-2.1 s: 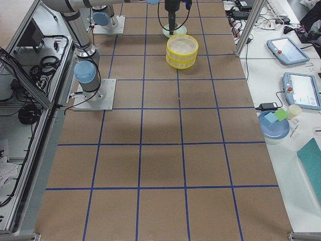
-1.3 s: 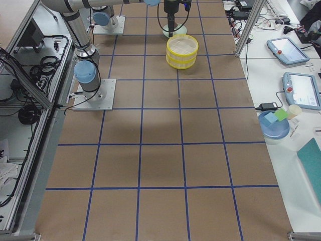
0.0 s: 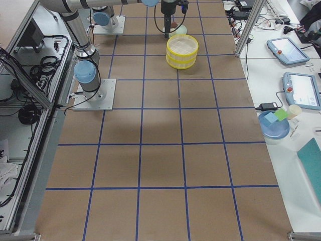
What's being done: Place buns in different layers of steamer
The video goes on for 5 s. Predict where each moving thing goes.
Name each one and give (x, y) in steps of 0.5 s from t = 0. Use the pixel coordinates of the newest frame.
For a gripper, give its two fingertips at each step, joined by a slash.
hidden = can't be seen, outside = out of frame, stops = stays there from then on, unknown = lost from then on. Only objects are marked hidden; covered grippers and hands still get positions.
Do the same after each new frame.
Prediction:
yellow steamer layer with white liner: (182, 48) (182, 48) (182, 48) (182, 48) (181, 48) (180, 47) (178, 46) (176, 55) (176, 58) stops
robot's left gripper: outside outside/(173, 4) (173, 8)/(177, 15) (172, 18)/(177, 24) (170, 24)/(175, 30) (169, 27)/(174, 34) (171, 29)/(175, 35) (176, 29)/(177, 30) (185, 27)/(185, 27) (185, 36)/(185, 36) (180, 45)/(180, 45)
robot's right gripper: (167, 29)/(167, 38) (171, 33)/(170, 43) (178, 43)/(178, 51) (179, 51)/(179, 60) (179, 56)/(179, 61) (178, 55)/(178, 56) (177, 55)/(177, 56) (176, 65)/(176, 66) (176, 67)/(176, 68) (177, 69)/(177, 70) (177, 70)/(177, 71)

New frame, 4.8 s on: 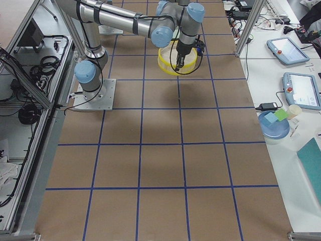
yellow steamer layer with white liner: (178, 60) (177, 60) (177, 59) (177, 59) (178, 57) (179, 54) (180, 50) (181, 45) (181, 47) stops
robot's left gripper: (182, 42)/(182, 42) (179, 44)/(180, 46) (179, 40)/(181, 44) (181, 33)/(183, 39) (182, 19)/(184, 25) (178, 11)/(178, 19) (173, 15)/(173, 23) (174, 20)/(174, 27) (174, 22)/(174, 29) (174, 23)/(174, 28) (175, 25)/(175, 26)
robot's right gripper: (177, 70)/(177, 71) (176, 69)/(176, 71) (176, 69)/(176, 70) (176, 69)/(176, 70) (176, 69)/(176, 70) (177, 66)/(177, 67) (178, 59)/(178, 60) (178, 54)/(177, 55) stops

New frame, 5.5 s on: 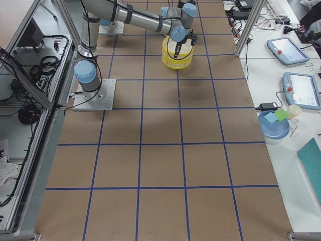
robot's left gripper: (177, 22)/(178, 23) (180, 20)/(180, 21) (180, 21)/(181, 21) (179, 26)/(179, 26) (181, 33)/(182, 34) (179, 33)/(182, 36) (178, 28)/(182, 33) (179, 11)/(181, 17) outside/(176, 2) outside outside
robot's right gripper: (175, 57)/(175, 58) (175, 57)/(175, 58) (176, 46)/(175, 53) (175, 37)/(174, 47) (170, 22)/(169, 31) stops

